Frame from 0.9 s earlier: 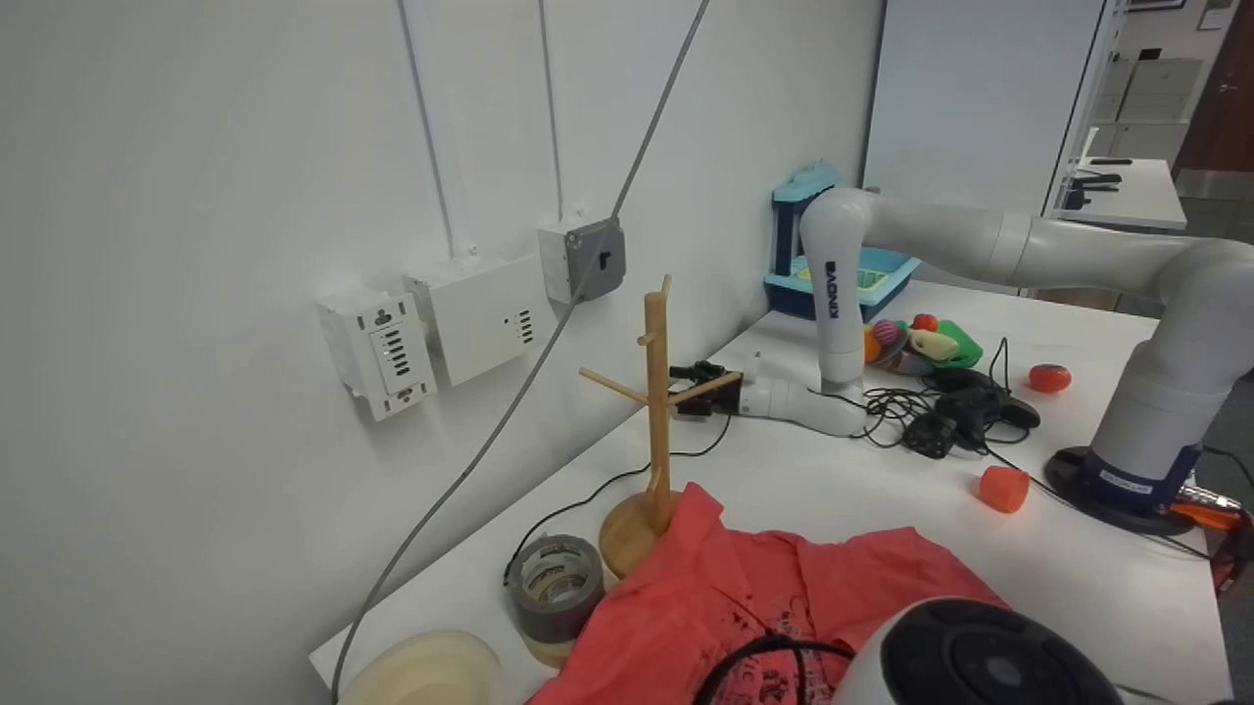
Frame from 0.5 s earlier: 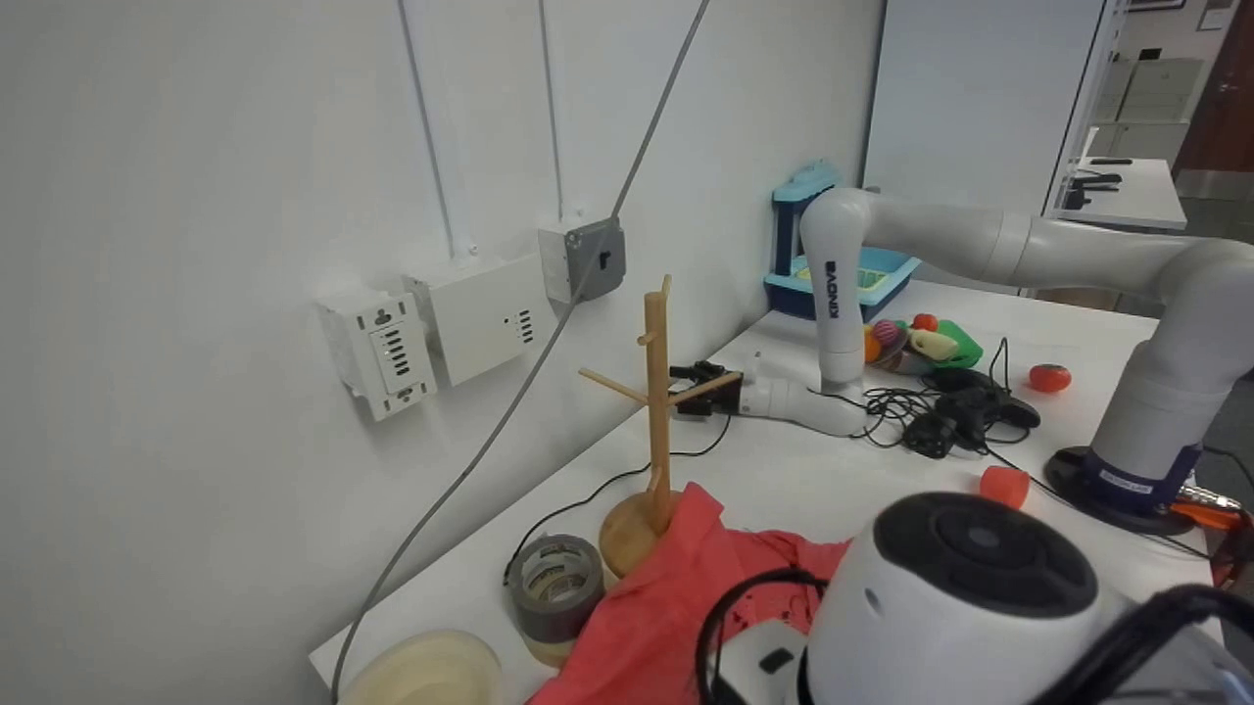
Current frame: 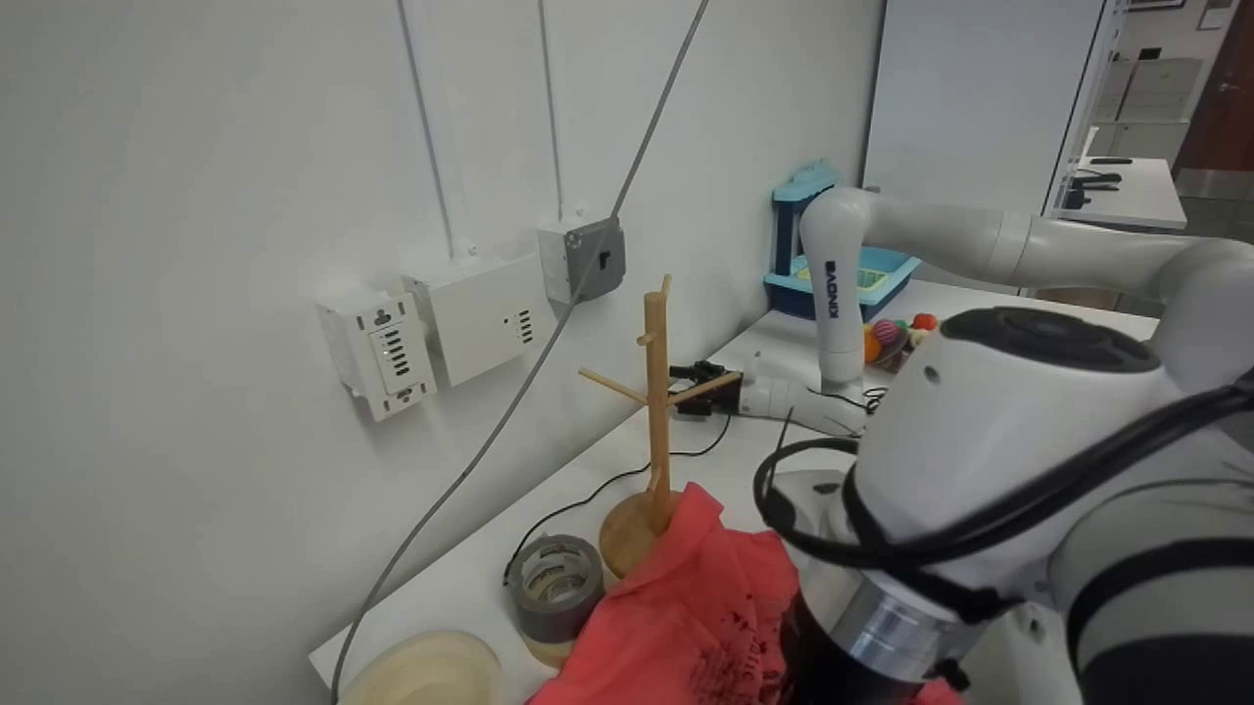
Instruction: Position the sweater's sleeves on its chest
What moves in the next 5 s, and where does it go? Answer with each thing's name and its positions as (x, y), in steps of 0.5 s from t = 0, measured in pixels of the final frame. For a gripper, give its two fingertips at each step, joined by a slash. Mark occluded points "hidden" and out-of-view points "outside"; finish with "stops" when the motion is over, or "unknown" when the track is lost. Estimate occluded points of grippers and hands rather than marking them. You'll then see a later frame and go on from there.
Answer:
gripper: outside (842, 661)/(840, 666) (906, 593)/(903, 597) (925, 559)/(910, 577) (952, 544)/(900, 598) (892, 624)/(835, 696) outside (772, 673)/outside (781, 682)/outside (820, 615)/outside (891, 552)/(889, 675)

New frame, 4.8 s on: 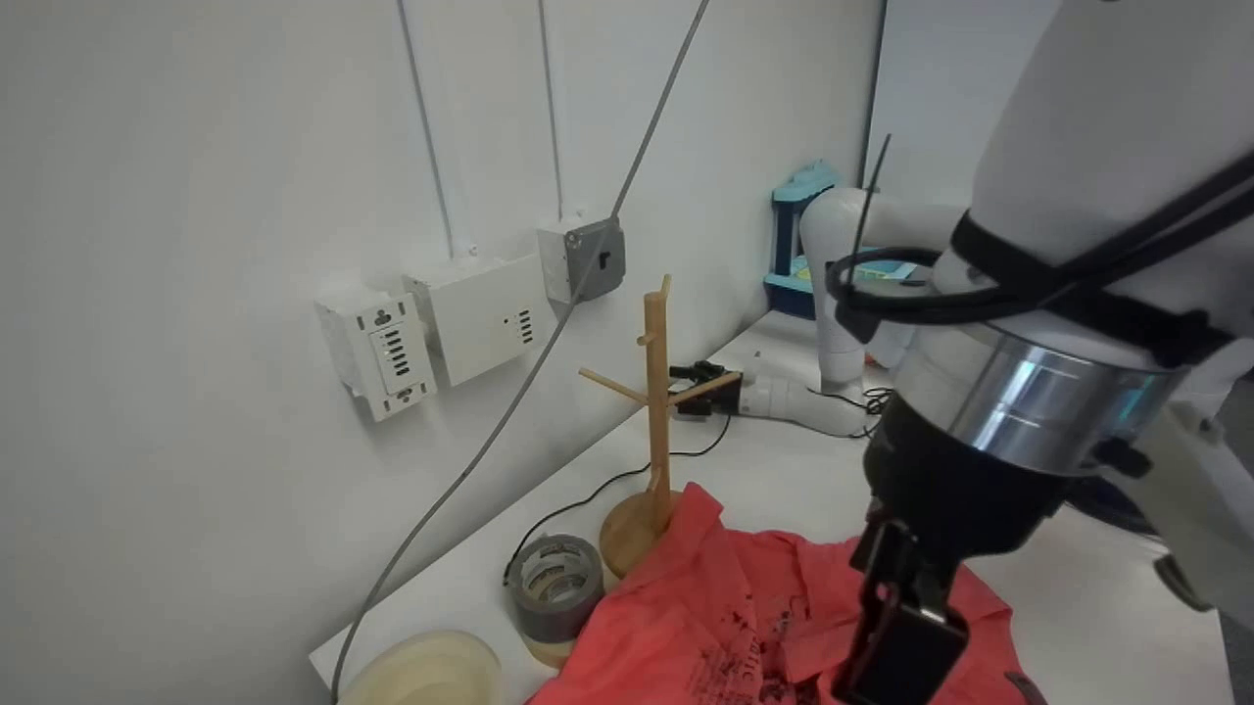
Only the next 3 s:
gripper: (862, 570)/(849, 689) (932, 515)/(933, 625) (976, 507)/(982, 617) (977, 508)/(983, 618) (977, 508)/(983, 618) (976, 508)/(983, 618) (969, 487)/(980, 601)

